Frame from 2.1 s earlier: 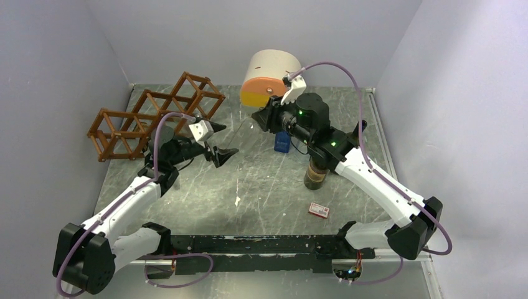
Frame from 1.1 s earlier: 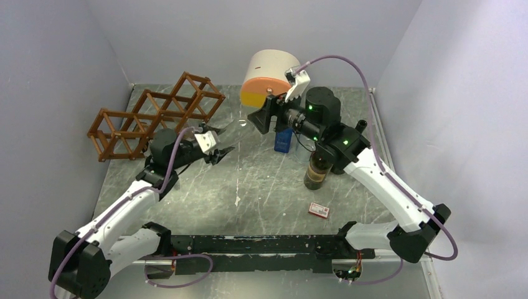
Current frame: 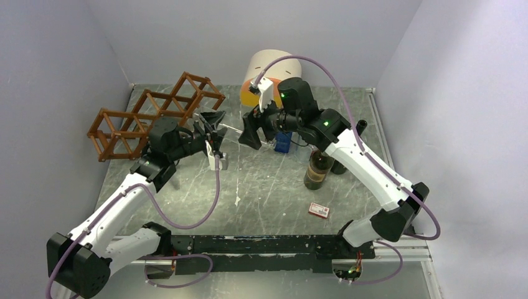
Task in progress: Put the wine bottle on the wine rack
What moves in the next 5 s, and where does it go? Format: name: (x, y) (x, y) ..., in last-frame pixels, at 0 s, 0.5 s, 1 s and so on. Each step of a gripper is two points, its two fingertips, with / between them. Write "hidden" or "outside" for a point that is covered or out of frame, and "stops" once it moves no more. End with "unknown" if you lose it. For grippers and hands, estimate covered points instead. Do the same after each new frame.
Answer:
clear glass bottle: (232, 133) (233, 134) (238, 114) (238, 116) (227, 119) (217, 113) (207, 107) (201, 103) stops
robot's left gripper: (226, 114)/(227, 129) (226, 116)/(227, 131) (216, 109)/(227, 136) (183, 84)/(211, 96) (161, 100)/(189, 100) stops
robot's right gripper: (240, 140)/(254, 125) (237, 144)/(247, 134) (244, 132)/(257, 125) (241, 135)/(254, 129) (231, 141)/(243, 136) (220, 133)/(232, 129) (210, 125)/(222, 121) (205, 120)/(216, 115) (199, 116)/(211, 111) (195, 116)/(213, 108) (197, 106)/(216, 98)

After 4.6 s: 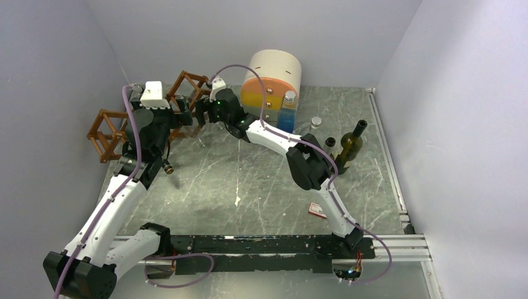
blue square bottle: (285, 126) (285, 126) (285, 126) (285, 126) (285, 126) (285, 126) (285, 126) (285, 126) (285, 126) (284, 128) (277, 133)
robot's left gripper: (159, 103)/(187, 102) (158, 102)/(186, 102) (158, 102)/(186, 102) (159, 102)/(186, 102) (161, 102)/(188, 102) (164, 102)/(191, 104) (180, 101)/(205, 112) (184, 102)/(208, 115) (189, 103)/(212, 115) stops
robot's right gripper: (195, 114)/(213, 106) (200, 108)/(220, 101) (214, 128)/(227, 122) (213, 124)/(219, 121) (210, 125)/(224, 119) (236, 100)/(254, 95) (272, 94)/(301, 97) (276, 102)/(302, 107) (280, 106)/(301, 110) (278, 106)/(296, 108) (278, 111)/(295, 112)

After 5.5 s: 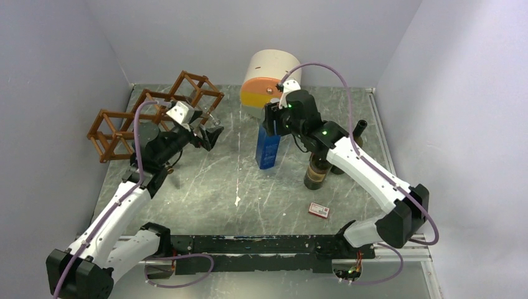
blue square bottle: (270, 138) (258, 133) (253, 133) (246, 137) (239, 140) (230, 151) (228, 161) stops
robot's left gripper: (203, 112)/(223, 127) (231, 128)/(245, 147) (239, 135)/(252, 153) (244, 138)/(253, 149) (229, 135)/(238, 150) (223, 136)/(226, 154) (222, 149)/(223, 165) (221, 150)/(222, 165) (220, 151)/(221, 166) (219, 151)/(220, 166) (218, 145)/(221, 167)
robot's right gripper: (265, 123)/(281, 118) (255, 118)/(270, 113) (252, 115)/(266, 110) (251, 116)/(264, 114) (261, 116)/(281, 106) (255, 129)/(272, 113) (247, 161)/(261, 146) (243, 181)/(257, 168) (242, 180)/(253, 172) (237, 177)/(249, 168) (239, 175)/(251, 167)

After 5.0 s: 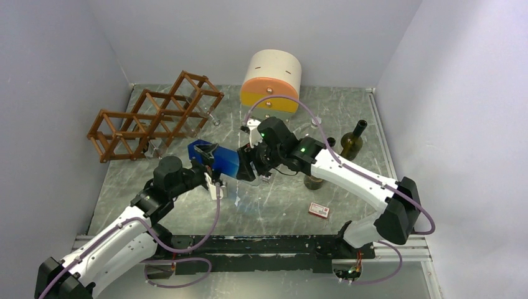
blue square bottle: (228, 161) (245, 146) (242, 146) (224, 151) (208, 155) (198, 152) (192, 148) (186, 145) (179, 138) (171, 128) (167, 123)
robot's left gripper: (218, 144)/(222, 167) (207, 124)/(223, 147) (161, 66)/(195, 75) (169, 92)/(199, 99) (166, 100)/(196, 103) (161, 101)/(192, 103) (160, 102)/(190, 104) (159, 103)/(189, 104) (153, 105)/(184, 104) stops
robot's right gripper: (239, 175)/(251, 167) (257, 160)/(271, 152) (256, 165)/(270, 157) (232, 171)/(245, 162) (216, 169)/(229, 161) (204, 166)/(217, 158) (198, 163)/(211, 156) (192, 158)/(206, 153) (180, 151)/(194, 147) (172, 142)/(185, 140) (166, 137)/(180, 135)

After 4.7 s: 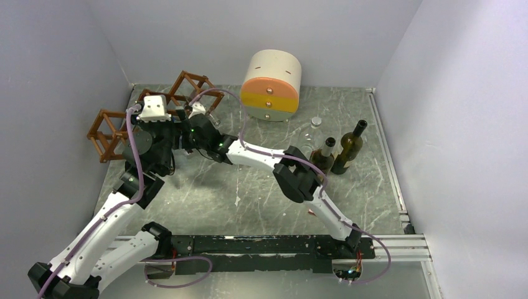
dark wine bottle with brown label: (318, 168) (318, 168) (318, 168) (318, 168) (318, 168) (318, 168) (318, 168) (318, 169) (299, 161) (272, 155) (263, 156)
robot's left gripper: (151, 105)/(181, 103) (150, 105)/(181, 103) (147, 105)/(178, 102) (147, 105)/(178, 102) (162, 103)/(192, 105) (193, 104)/(218, 119) (202, 107)/(225, 125) (203, 108)/(225, 125) (218, 120)/(236, 139) (257, 143)/(265, 165) (265, 147)/(271, 167)
robot's right gripper: (168, 139)/(182, 138) (164, 133)/(181, 132) (169, 124)/(189, 122) (204, 101)/(225, 100) (274, 96)/(301, 97) (317, 119)/(346, 123) (317, 134)/(337, 138) (323, 140)/(331, 142) (306, 136)/(314, 136) (277, 125)/(285, 124) (265, 123)/(272, 121)

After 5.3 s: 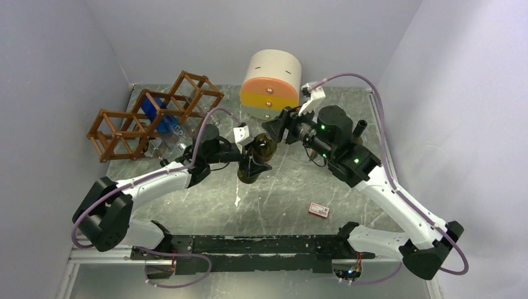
dark wine bottle with brown label: (257, 157) (245, 148) (236, 156) (230, 164) (228, 165) (227, 166) (233, 158) (246, 135) (224, 148) (197, 161) (154, 170)
robot's left gripper: (268, 149)/(272, 167) (253, 136)/(257, 158) (240, 144)/(238, 163) (236, 150)/(232, 167) (236, 152)/(232, 168) (235, 151)/(231, 169) (235, 148)/(232, 170) (231, 130)/(238, 155) (210, 91)/(236, 112) (198, 85)/(227, 104) (181, 92)/(211, 108)
robot's right gripper: (263, 123)/(277, 119) (269, 124)/(287, 117) (269, 150)/(283, 139) (258, 186)/(269, 173) (252, 191)/(260, 182) (248, 188)/(254, 181) (251, 186)/(256, 181) (261, 167)/(268, 163) (251, 168)/(257, 165) (209, 190)/(215, 186) (166, 194)/(173, 190)

